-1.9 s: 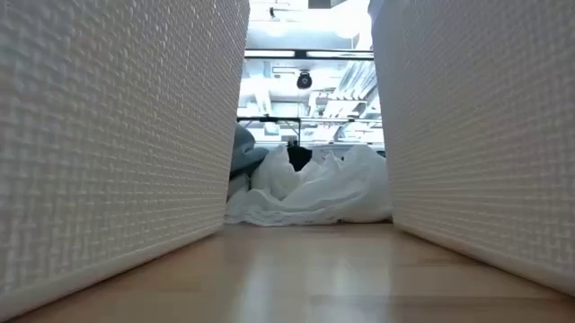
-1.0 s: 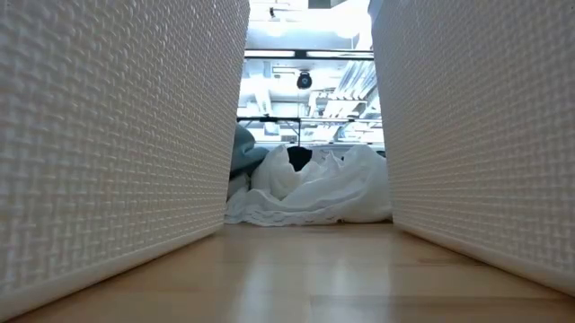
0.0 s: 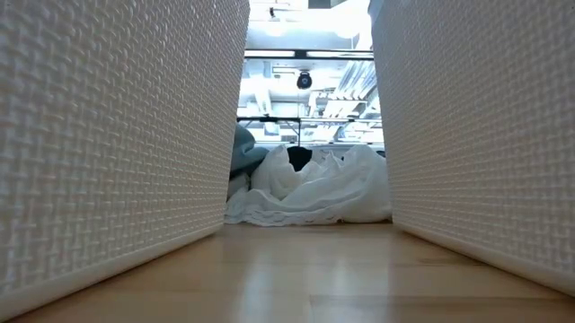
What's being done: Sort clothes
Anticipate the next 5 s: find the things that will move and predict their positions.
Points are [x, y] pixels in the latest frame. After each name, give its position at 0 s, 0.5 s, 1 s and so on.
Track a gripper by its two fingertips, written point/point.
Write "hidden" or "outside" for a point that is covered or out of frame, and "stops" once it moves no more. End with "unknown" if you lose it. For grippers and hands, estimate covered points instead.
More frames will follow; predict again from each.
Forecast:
dark garment: hidden hidden hidden hidden hidden hidden hidden [367, 132] [373, 120] [373, 112] [377, 128]
black robot gripper: outside outside outside [397, 136]/[415, 138] [395, 158]/[411, 160] [396, 160]/[407, 161] [397, 161]/[402, 162] [397, 52]/[401, 54] [395, 31]/[399, 33] [395, 18]/[399, 20] [395, 46]/[399, 48]

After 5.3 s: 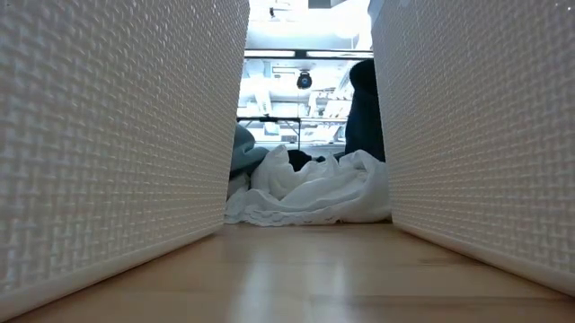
dark garment: [379, 138] [377, 135] [377, 135] [380, 144] [383, 152] [385, 157] [385, 159] [385, 165] [376, 128] [350, 42] hidden
black robot gripper: [395, 63]/[399, 65] [392, 56]/[395, 57] [392, 56]/[395, 57] [397, 74]/[403, 76] [401, 92]/[411, 95] [408, 118]/[421, 121] [416, 155]/[430, 157] [420, 181]/[430, 182] [398, 87]/[402, 88] outside outside

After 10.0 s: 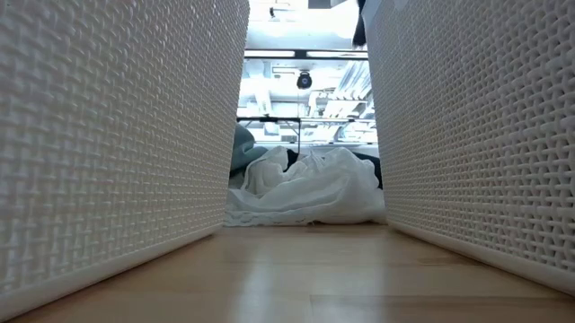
black robot gripper: [354, 47]/[364, 46] [338, 128]/[351, 130] [332, 138]/[346, 140] [330, 129]/[344, 132] [328, 122]/[341, 125] [327, 121]/[339, 124] [326, 120]/[338, 124] [324, 118]/[335, 123] [321, 115]/[332, 121] stops

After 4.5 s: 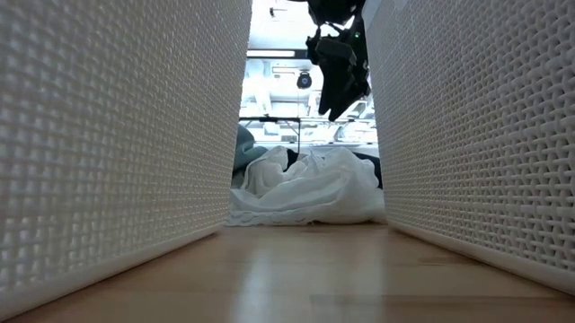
beige garment: hidden hidden hidden hidden [257, 33] [261, 66] [265, 99] [265, 99] [263, 101] [254, 95] [247, 85]
teal garment: hidden hidden hidden hidden [242, 111] [242, 121] [241, 131] [241, 132] [242, 132] [245, 130] [247, 126]
black robot gripper: [321, 115]/[331, 121] [320, 114]/[330, 121] [320, 113]/[329, 121] [318, 112]/[327, 120] [314, 109]/[323, 118] [312, 108]/[322, 117] [311, 108]/[321, 117] [311, 105]/[320, 116] stops

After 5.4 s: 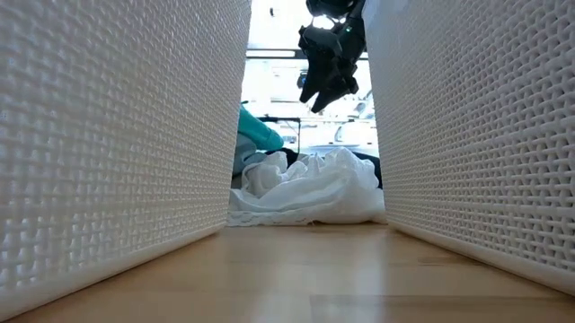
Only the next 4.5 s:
black robot gripper: [302, 102]/[314, 113] [300, 101]/[312, 112] [298, 100]/[311, 111] [297, 99]/[310, 111] [294, 96]/[306, 108] [293, 96]/[306, 108] [293, 95]/[306, 108] [299, 103]/[312, 113] [315, 123]/[330, 127] [318, 164]/[337, 166]

